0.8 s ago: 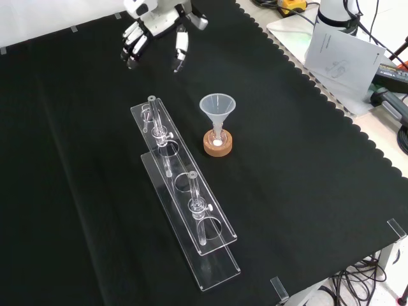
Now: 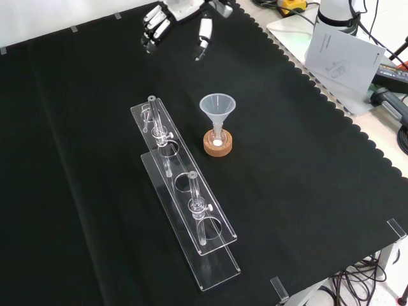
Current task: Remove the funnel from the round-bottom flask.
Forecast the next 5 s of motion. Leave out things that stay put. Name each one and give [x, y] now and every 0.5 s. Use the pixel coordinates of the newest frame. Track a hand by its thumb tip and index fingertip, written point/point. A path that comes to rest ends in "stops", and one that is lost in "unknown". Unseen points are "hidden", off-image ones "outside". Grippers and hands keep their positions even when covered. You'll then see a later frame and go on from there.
white five-fingered robot hand: [197, 59]/[150, 51] [222, 65]/[174, 58] [247, 70]/[197, 65] [256, 82]/[203, 78] [256, 94]/[201, 93] [256, 103]/[200, 105] [252, 106]/[196, 109] [249, 108]/[194, 112] [247, 110]/[193, 113] [241, 112]/[189, 115] [242, 115]/[194, 120]

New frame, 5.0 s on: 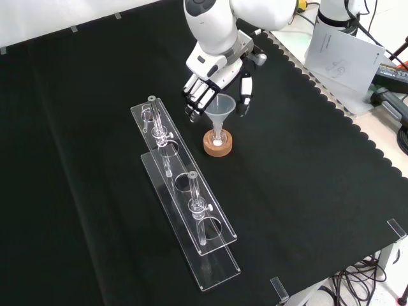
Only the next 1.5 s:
translucent plastic funnel: [217, 111] [220, 106] [223, 102] [224, 99]
white five-fingered robot hand: [242, 115]/[194, 120] [241, 112]/[197, 114] [241, 108]/[199, 108] [240, 106]/[201, 104]

